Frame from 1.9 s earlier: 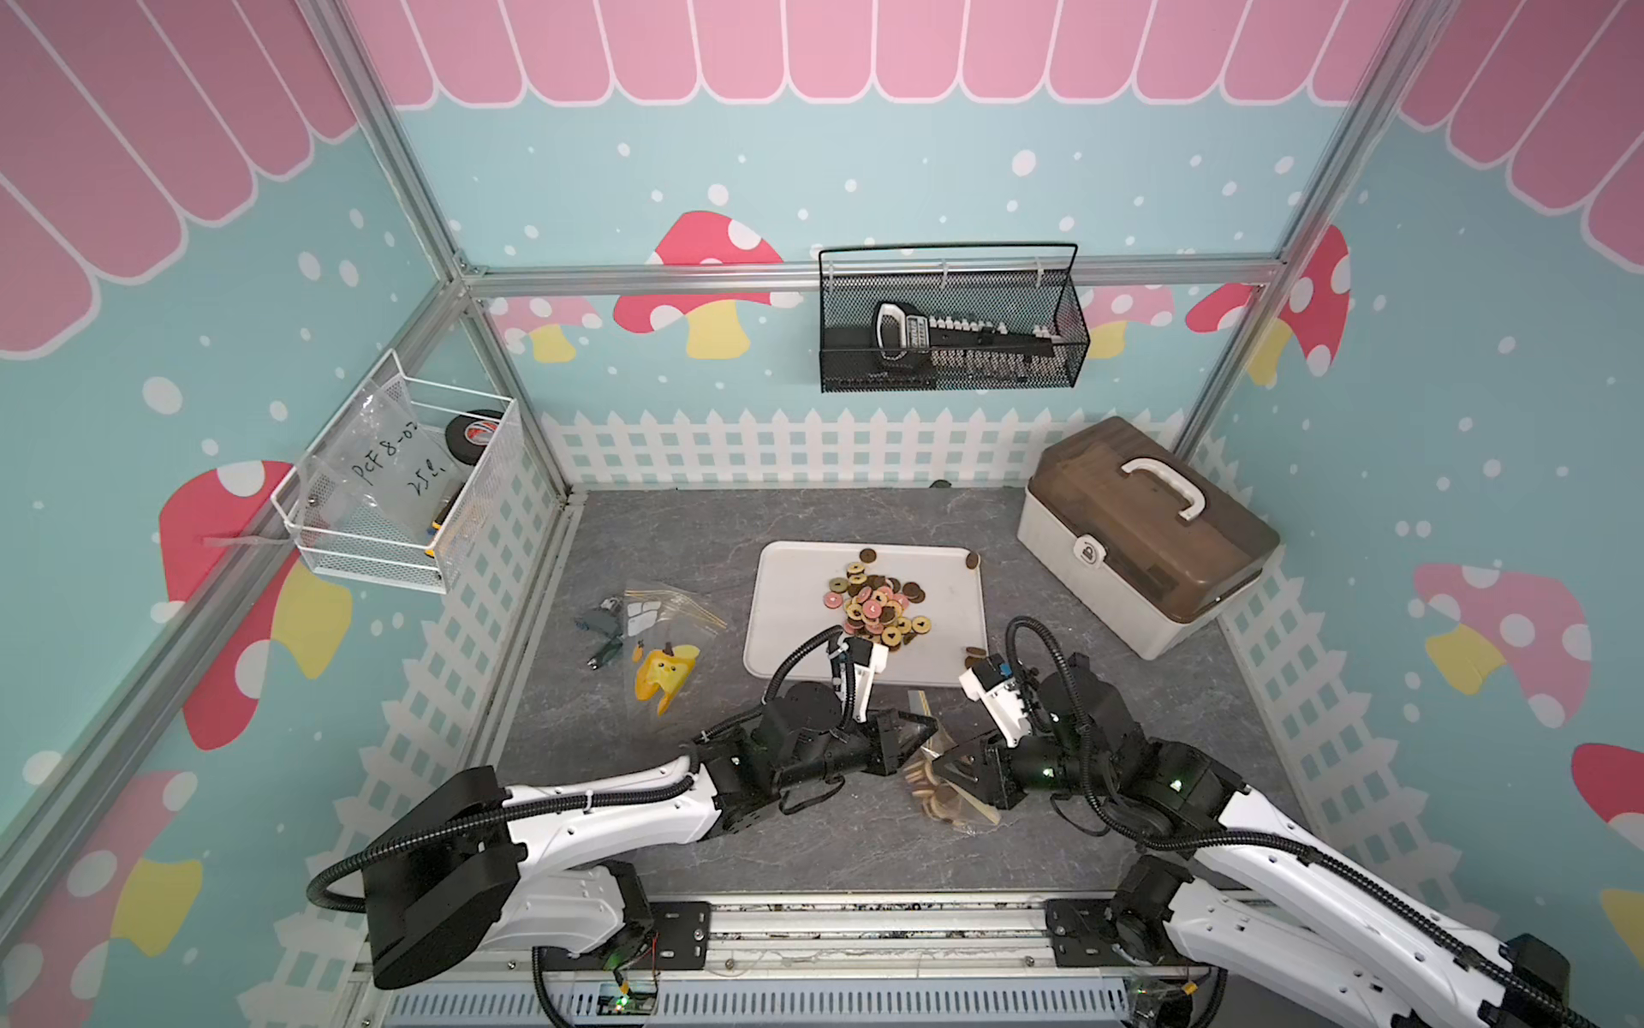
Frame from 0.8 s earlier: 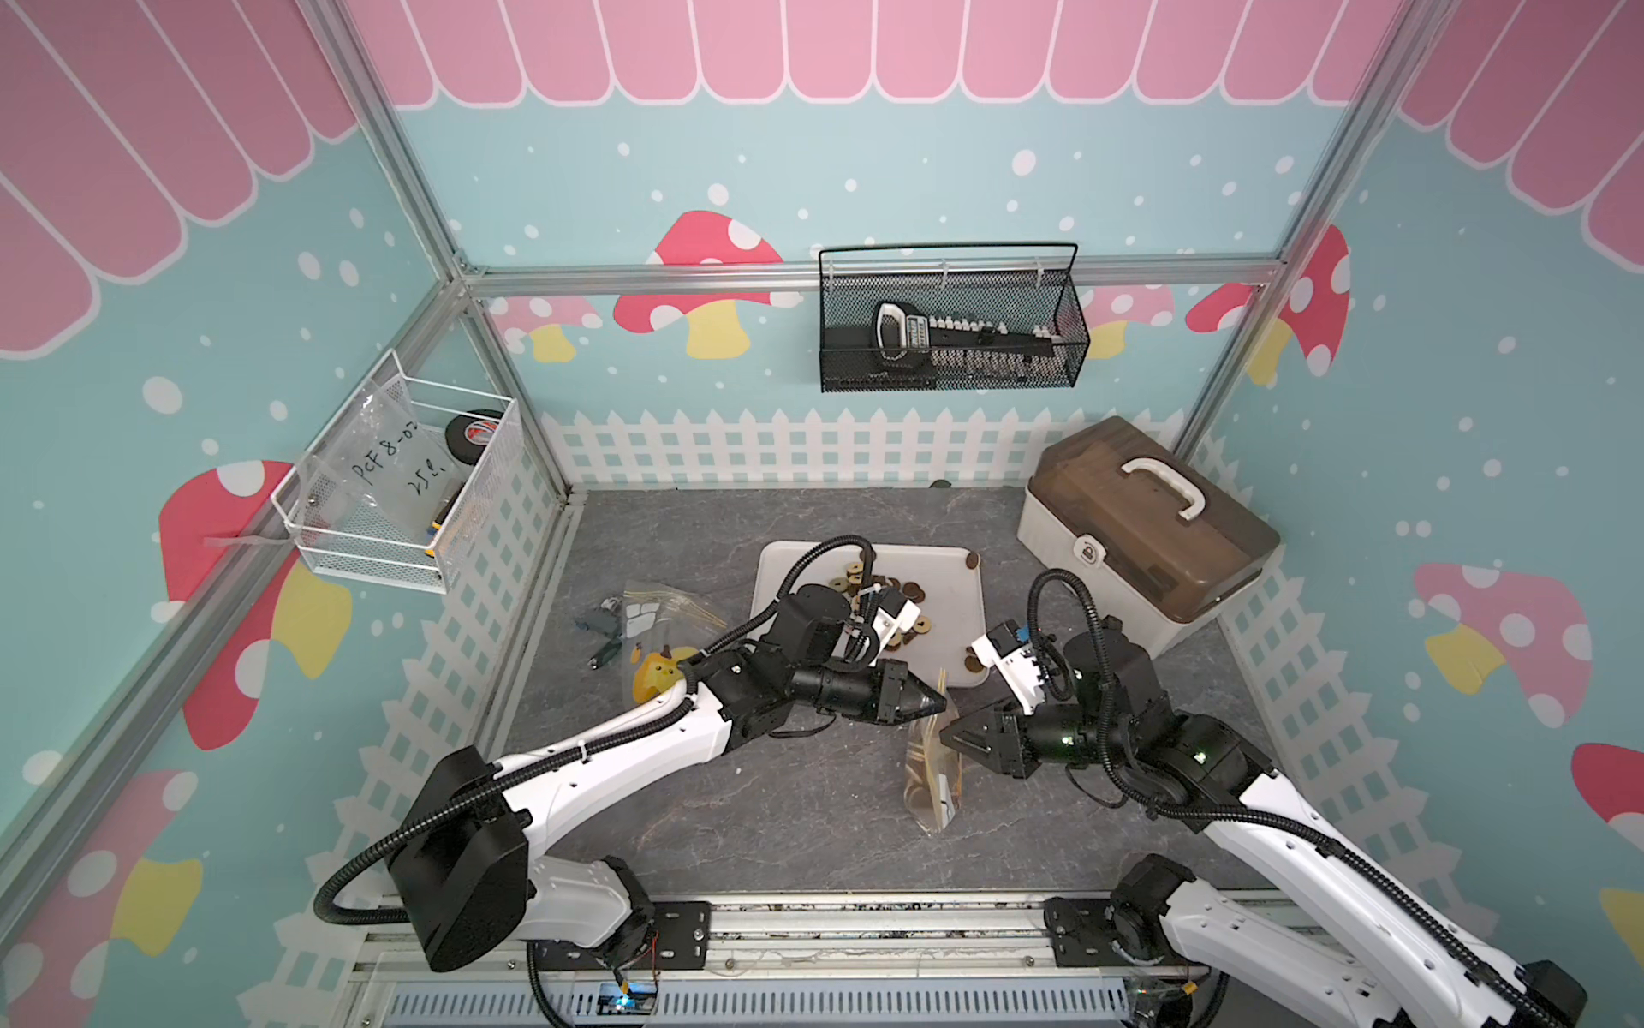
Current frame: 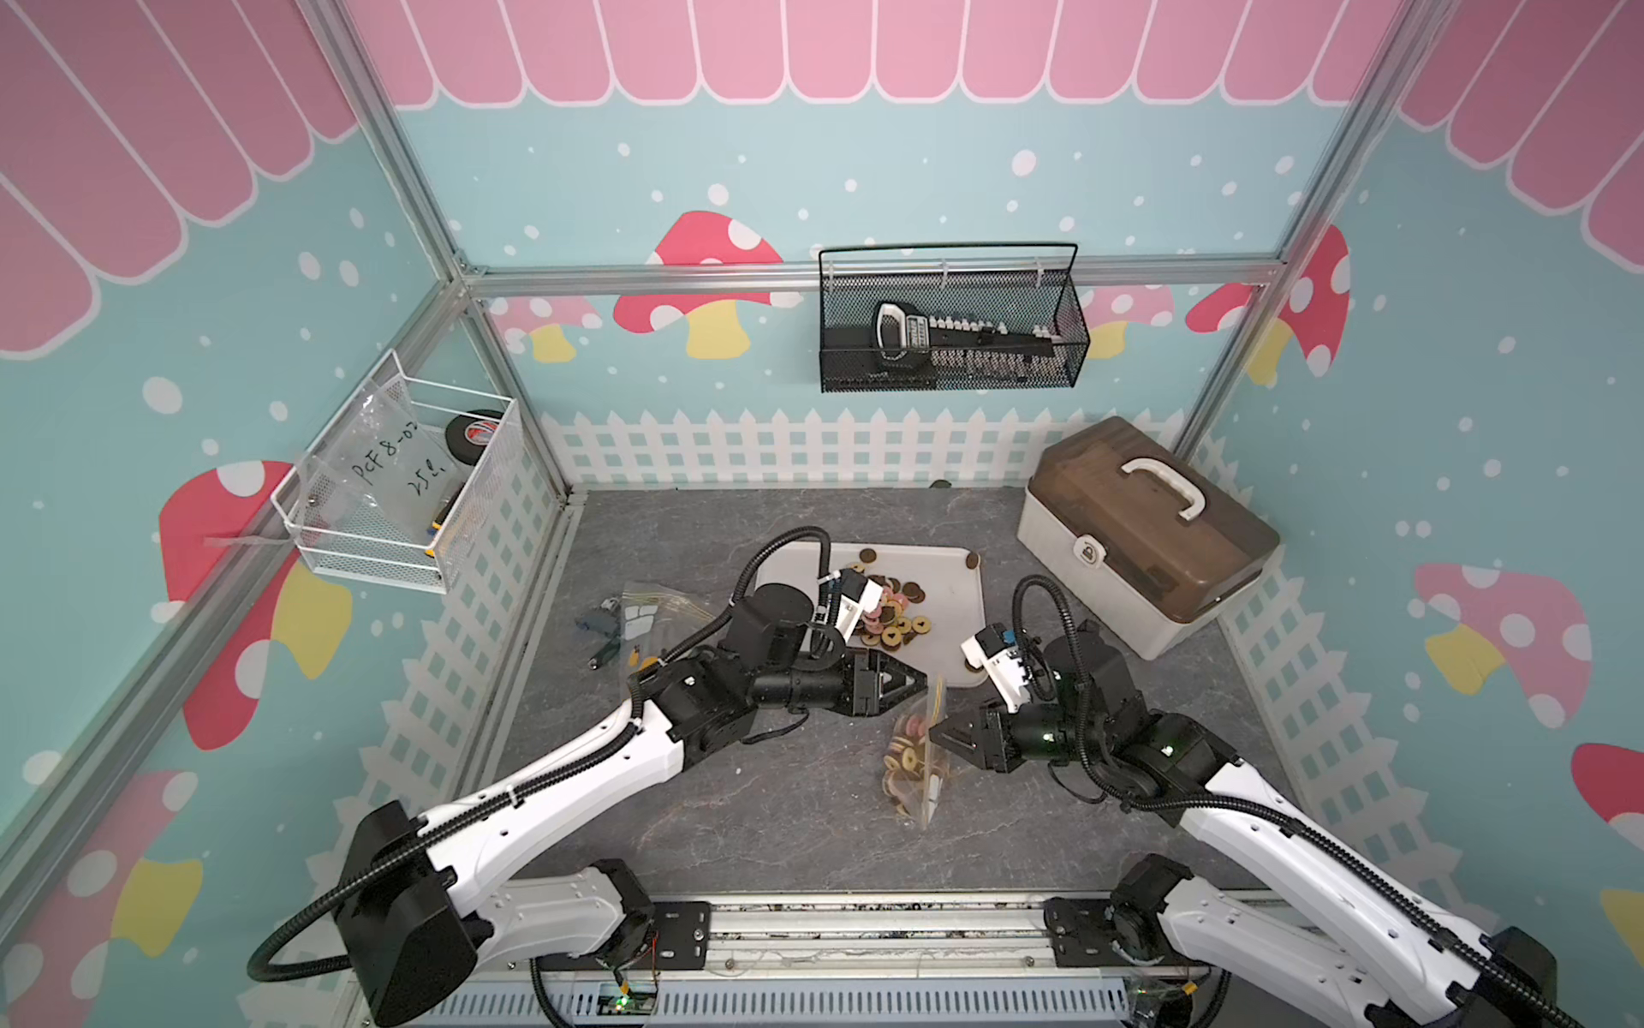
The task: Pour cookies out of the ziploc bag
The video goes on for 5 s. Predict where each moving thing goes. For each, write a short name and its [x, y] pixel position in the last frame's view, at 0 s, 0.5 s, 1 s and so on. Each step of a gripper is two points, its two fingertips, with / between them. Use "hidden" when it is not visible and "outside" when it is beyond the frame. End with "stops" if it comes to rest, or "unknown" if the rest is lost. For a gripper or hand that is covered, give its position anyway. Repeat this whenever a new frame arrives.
robot's left gripper: [905, 679]/[924, 682] [912, 716]/[930, 718] [944, 717]/[951, 718] [934, 720]/[945, 723] [934, 732]/[942, 734] stops

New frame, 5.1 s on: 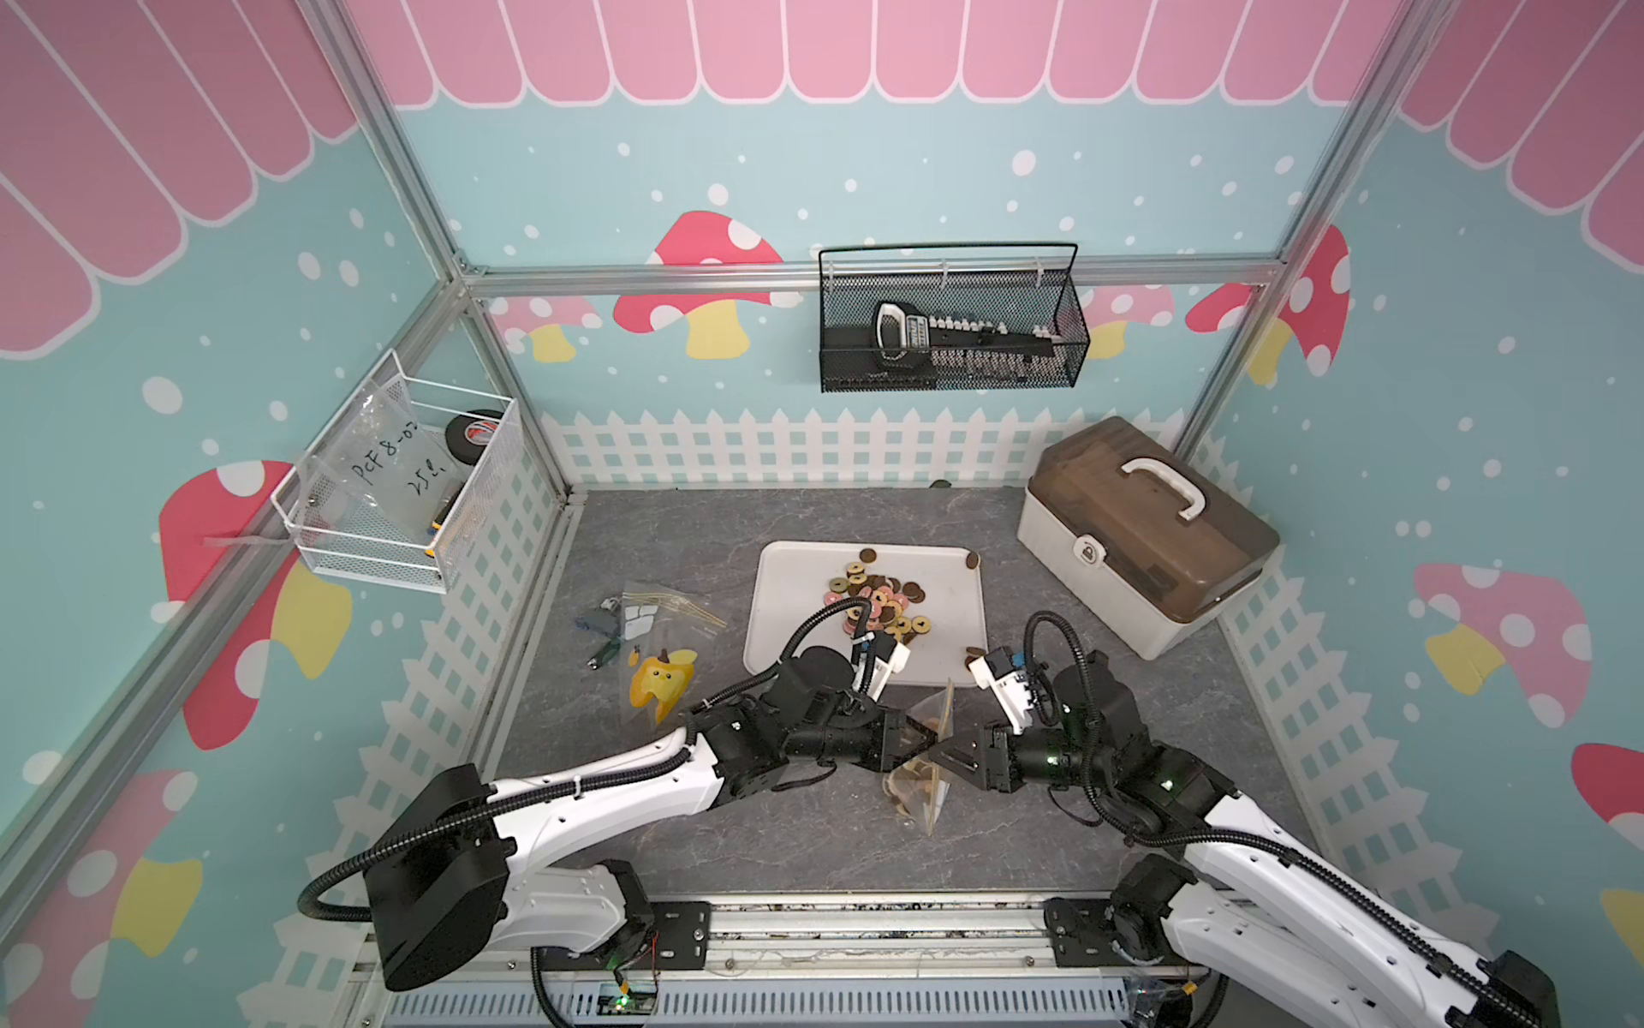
robot's right gripper: [930, 752]/[941, 748] [941, 757]/[945, 755] [949, 755]/[950, 755] [949, 755]/[950, 755] [954, 754]/[955, 754] [946, 745]/[962, 739] [929, 750]/[945, 744] [942, 742]/[943, 741] [954, 745]/[956, 745] [943, 736]/[956, 732] [917, 719]/[933, 714]

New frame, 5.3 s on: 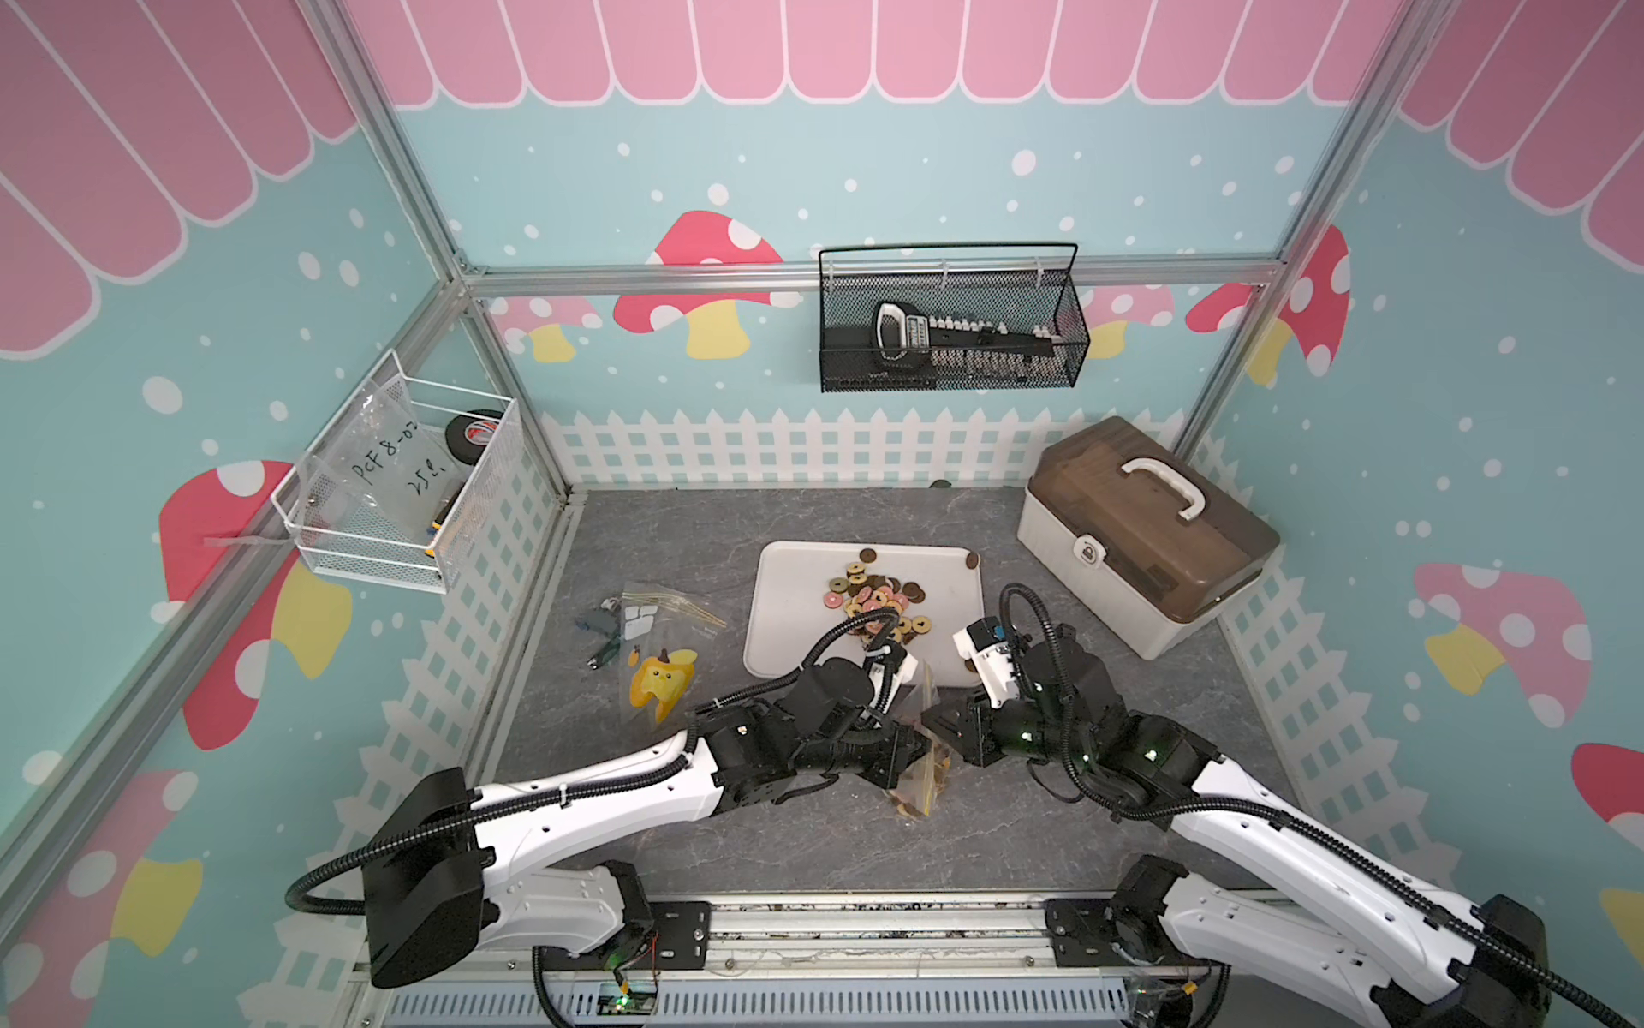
clear ziploc bag of cookies: [920, 758] [920, 758] [911, 756] [908, 758] [909, 761] [909, 760] [907, 759] [897, 755] [879, 746] [862, 738] [856, 741]
robot's left gripper: [928, 746]/[928, 746] [925, 745]/[925, 745] [909, 739]/[909, 739] [914, 740]/[914, 740] [915, 739]/[915, 739] [913, 737]/[913, 737] [911, 736]/[911, 736] [888, 727]/[888, 727] [854, 711]/[854, 711] [829, 702]/[829, 702] [839, 713]/[839, 713]
robot's right gripper: [922, 717]/[928, 715] [934, 721]/[935, 720] [939, 718]/[941, 717] [906, 713]/[923, 707] [905, 712]/[912, 710] [910, 714]/[919, 711] [909, 721]/[911, 720] [917, 717]/[918, 717] [917, 697]/[919, 696] [908, 687]/[910, 686] [875, 698]/[899, 684]

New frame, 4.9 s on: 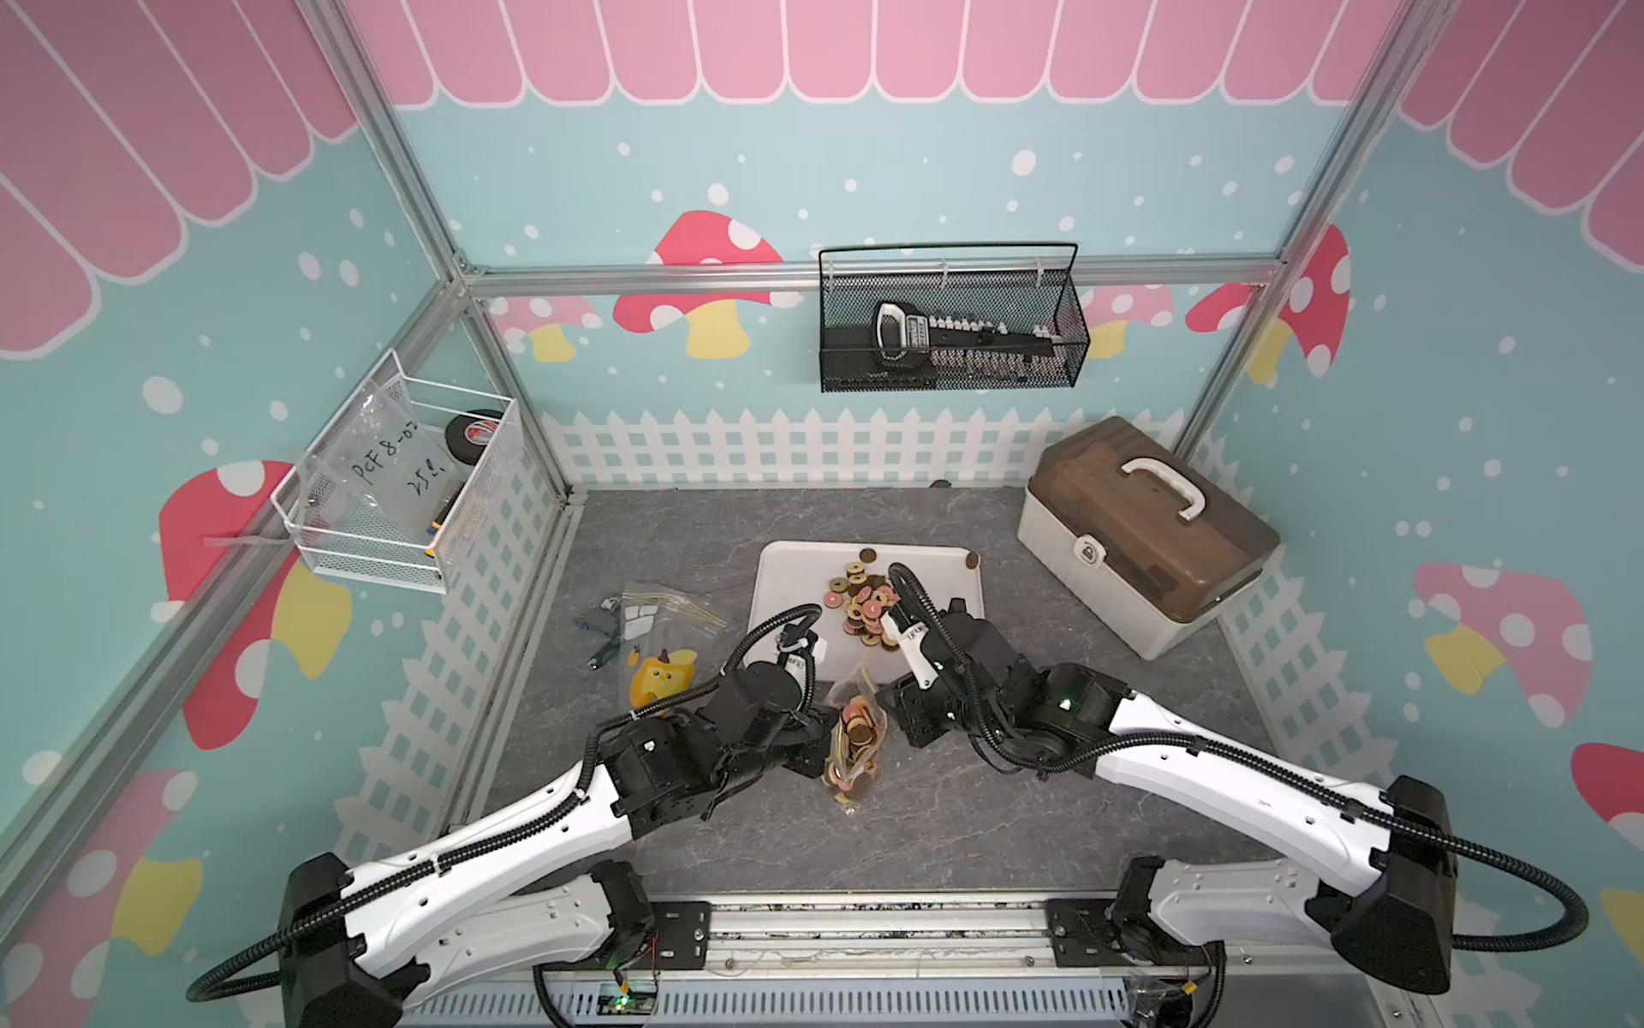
clear ziploc bag of cookies: [855, 740] [860, 745] [854, 740] [837, 729] [798, 700] [816, 623] [790, 625] [815, 603] stops
robot's left gripper: [836, 714]/[836, 714] [840, 713]/[840, 713] [825, 710]/[825, 710] [804, 703]/[804, 703] [789, 639]/[789, 639] [782, 575]/[782, 575] [798, 570]/[798, 570] [811, 557]/[821, 557] [716, 538]/[759, 532] [677, 595]/[713, 578] [693, 594]/[727, 577]
robot's right gripper: [878, 698]/[898, 687] [861, 689]/[881, 679] [879, 680]/[881, 679] [881, 662]/[883, 661] [855, 625]/[877, 614] [924, 632]/[959, 621] [924, 620]/[959, 611] [924, 623]/[960, 614] [857, 533]/[888, 527] [804, 567]/[834, 560] [811, 563]/[816, 562]

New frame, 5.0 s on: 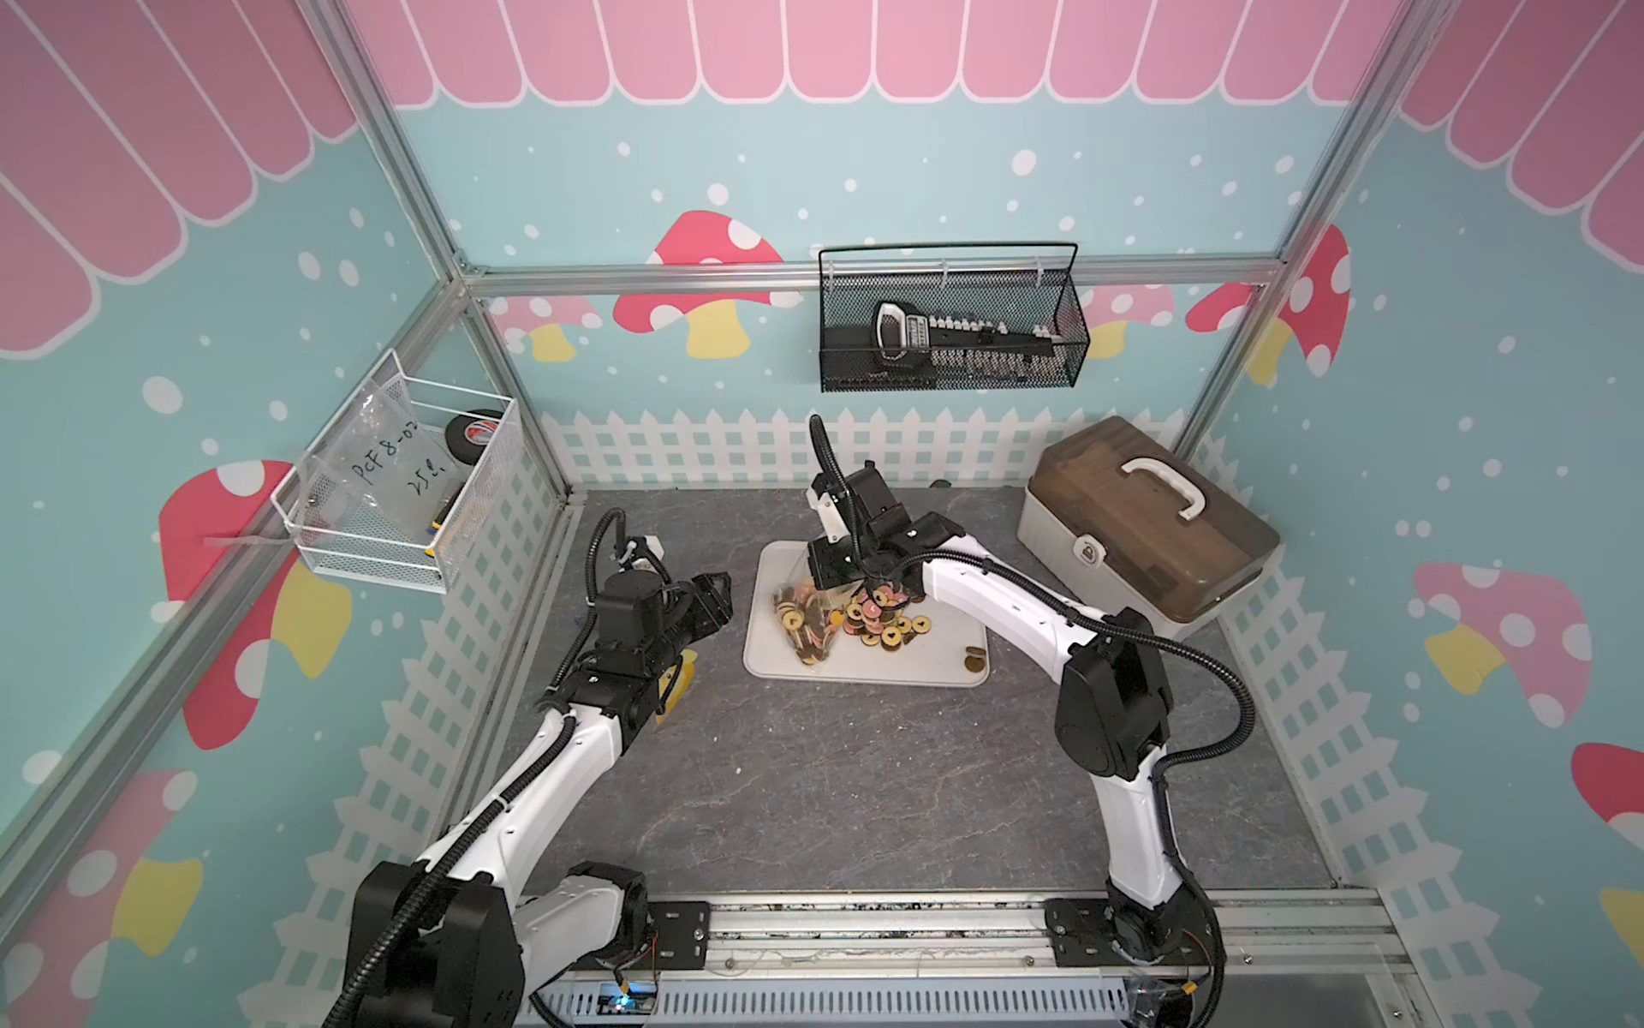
clear ziploc bag of cookies: [819, 607] [835, 607] [856, 613] [871, 609] stops
robot's left gripper: [693, 594]/[727, 577] [729, 602]/[762, 587] [776, 608]/[800, 599] [800, 593]/[819, 586] [817, 614]/[837, 607] [821, 580]/[857, 575] [836, 545]/[868, 546] [836, 568]/[854, 570] [849, 574]/[849, 574] [821, 563]/[854, 568] [841, 567]/[864, 570]
robot's right gripper: [811, 563]/[816, 562] [873, 587]/[874, 586] [913, 589]/[914, 589] [910, 588]/[920, 590] [912, 586]/[928, 588] stops

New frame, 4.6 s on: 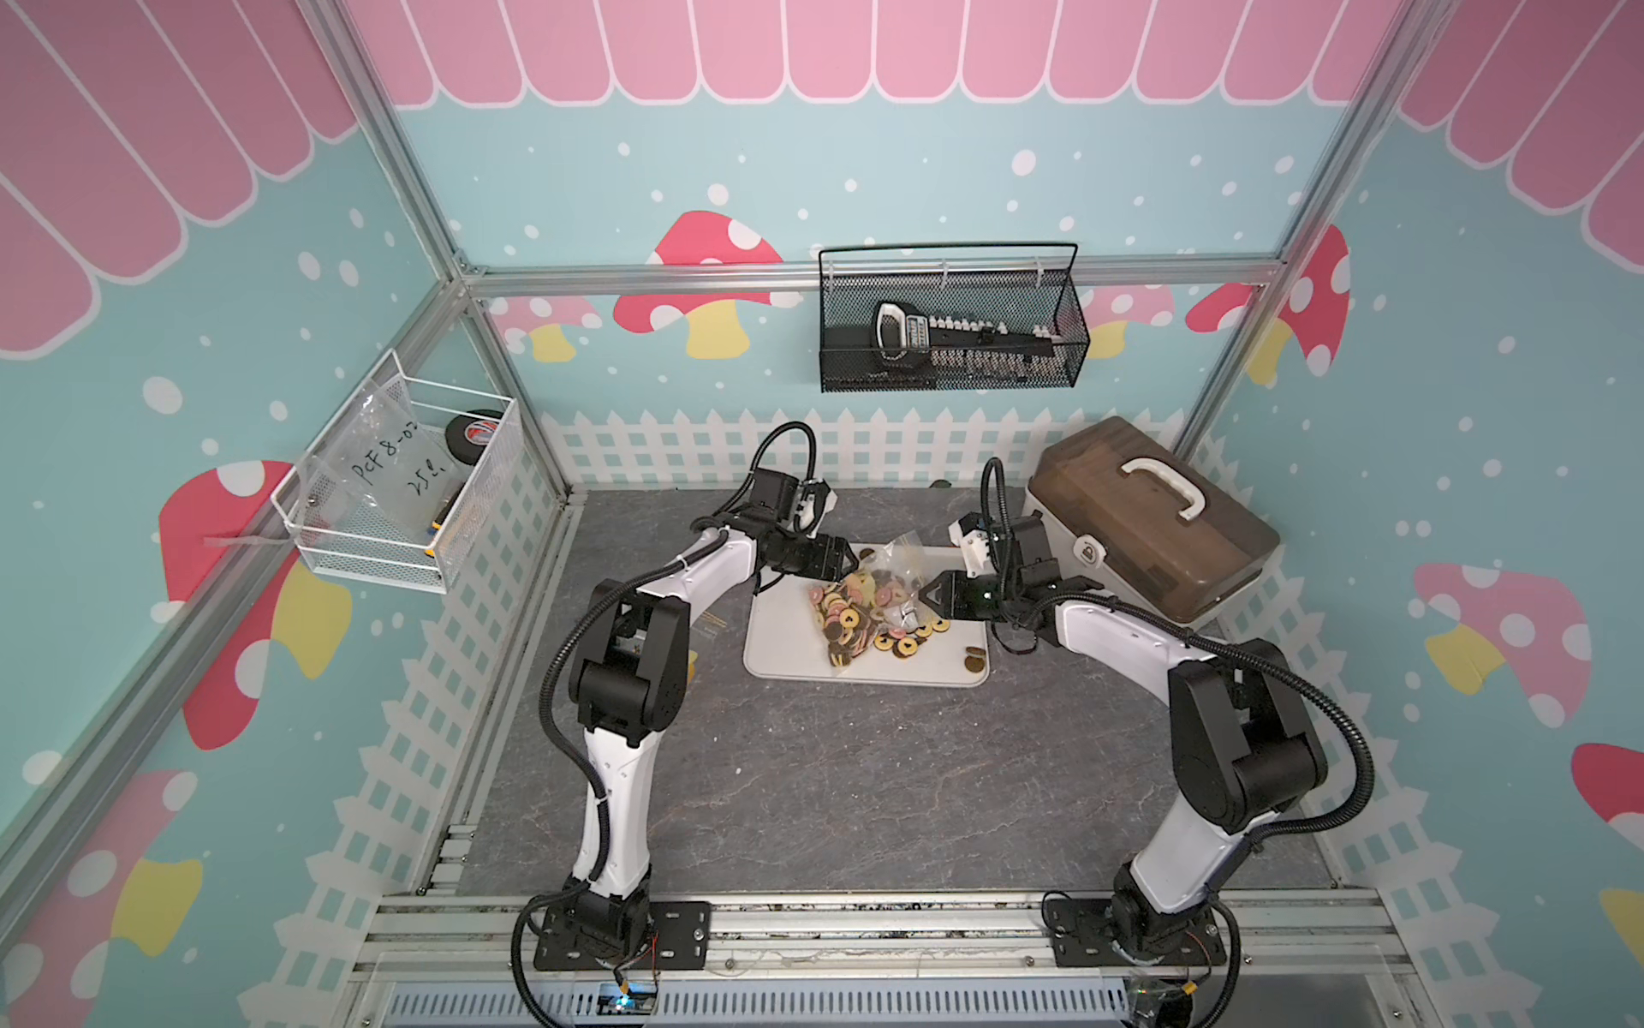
robot's left gripper: [823, 559]/[857, 565] [845, 570]/[864, 573] [847, 582]/[847, 582] [824, 558]/[824, 558] [839, 555]/[839, 555] [857, 592]/[857, 592] [862, 590]/[862, 590] [864, 582]/[864, 582] stops
robot's right gripper: [921, 594]/[934, 596] [920, 595]/[934, 596] [920, 595]/[934, 596] [922, 592]/[936, 593] [923, 592]/[937, 593] [923, 593]/[939, 595] [910, 538]/[929, 540] [890, 550]/[904, 552] [889, 544]/[894, 546] [894, 560]/[901, 563] [896, 546]/[903, 549]

